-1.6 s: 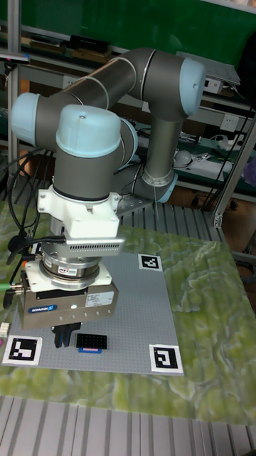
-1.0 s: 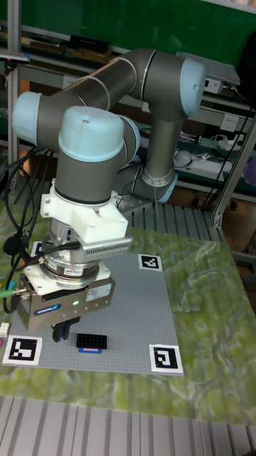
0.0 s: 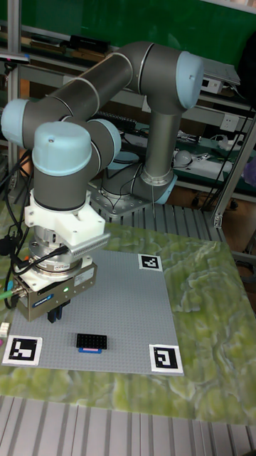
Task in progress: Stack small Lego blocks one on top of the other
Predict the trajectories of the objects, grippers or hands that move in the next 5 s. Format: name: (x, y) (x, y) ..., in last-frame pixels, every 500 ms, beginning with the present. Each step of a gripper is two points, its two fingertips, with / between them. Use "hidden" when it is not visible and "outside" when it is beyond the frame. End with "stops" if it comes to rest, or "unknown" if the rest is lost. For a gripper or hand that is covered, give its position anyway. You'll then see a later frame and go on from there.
black two-finger gripper: (52, 323)/(59, 319) (54, 315)/(61, 312) (57, 308)/(63, 305) (49, 302)/(55, 299) (38, 297)/(45, 294) (27, 291)/(34, 288) (16, 288)/(23, 286) (4, 286)/(11, 283) (1, 285)/(7, 280) (0, 285)/(5, 277) (0, 286)/(3, 278)

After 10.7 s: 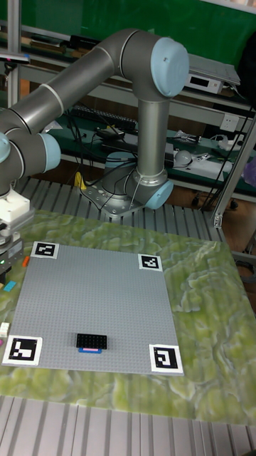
tan Lego plate: (0, 287) (0, 287) (0, 287) (0, 286) (0, 286) (4, 286) (7, 286) (8, 288) (3, 289) (0, 289) hidden
black two-finger gripper: (0, 293)/(4, 282) (0, 293)/(5, 282) (0, 293)/(6, 282) (0, 293)/(6, 282) (0, 292)/(5, 282) (0, 291)/(12, 281) (0, 290)/(18, 280) (0, 291)/(20, 283) (0, 292)/(13, 286) (0, 290)/(5, 286) (0, 288)/(0, 285)

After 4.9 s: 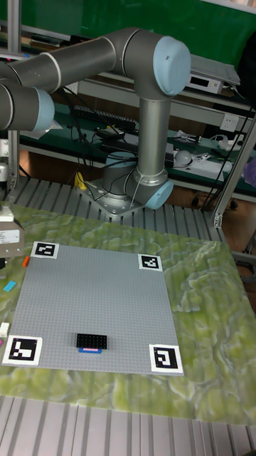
black two-finger gripper: (0, 287)/(0, 284) (0, 293)/(0, 290) (0, 300)/(0, 298) (0, 314)/(3, 310) (0, 325)/(5, 321) (0, 327)/(6, 323) (0, 329)/(7, 325) (0, 330)/(5, 325) (0, 331)/(2, 325) (0, 328)/(0, 322) (0, 327)/(0, 321)

